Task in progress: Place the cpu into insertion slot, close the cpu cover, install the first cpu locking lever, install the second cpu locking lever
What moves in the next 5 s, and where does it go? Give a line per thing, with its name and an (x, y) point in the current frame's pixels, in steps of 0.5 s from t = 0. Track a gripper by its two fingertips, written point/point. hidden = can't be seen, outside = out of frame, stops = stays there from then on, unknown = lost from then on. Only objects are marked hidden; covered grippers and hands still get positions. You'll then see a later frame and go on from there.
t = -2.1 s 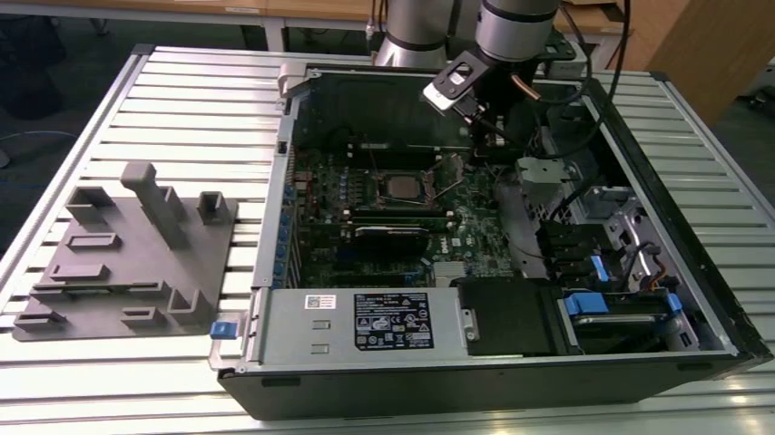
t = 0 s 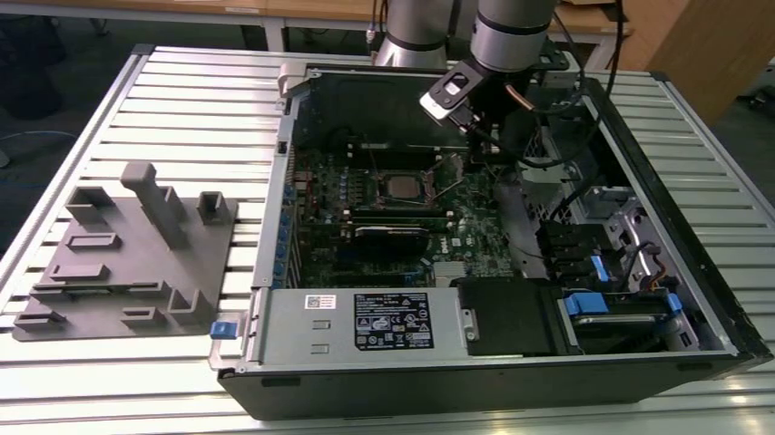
metal cpu socket cover: (446, 176) (444, 175) (443, 174) (442, 173) (437, 172) (433, 172) (428, 172) (419, 177) (409, 184) stops
gripper: (473, 171)/(473, 170) (469, 171)/(469, 170) (464, 170)/(464, 170) (463, 170)/(463, 170) (461, 170)/(461, 170) (454, 170)/(454, 170) (444, 169)/(444, 169) (435, 169)/(435, 169) stops

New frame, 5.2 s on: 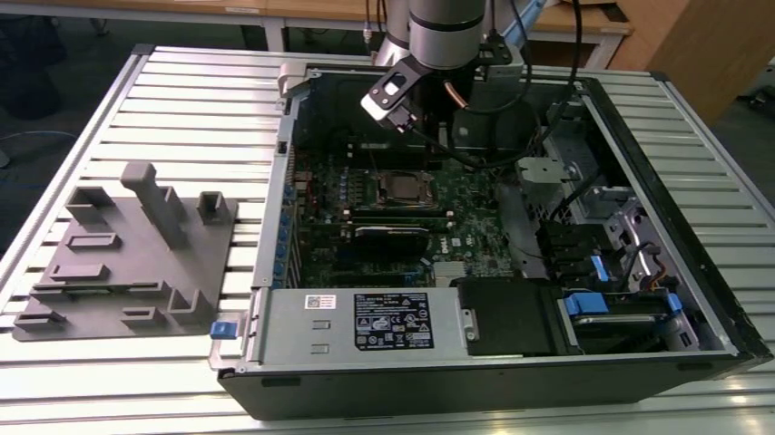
gripper: (434, 169)/(434, 169) (433, 169)/(433, 169) (433, 169)/(433, 169) (429, 169)/(429, 169) (420, 169)/(420, 169) (410, 169)/(409, 169) (402, 170)/(401, 170) (401, 171)/(401, 170) (399, 171)/(399, 171) (392, 171)/(392, 171) (393, 171)/(393, 171)

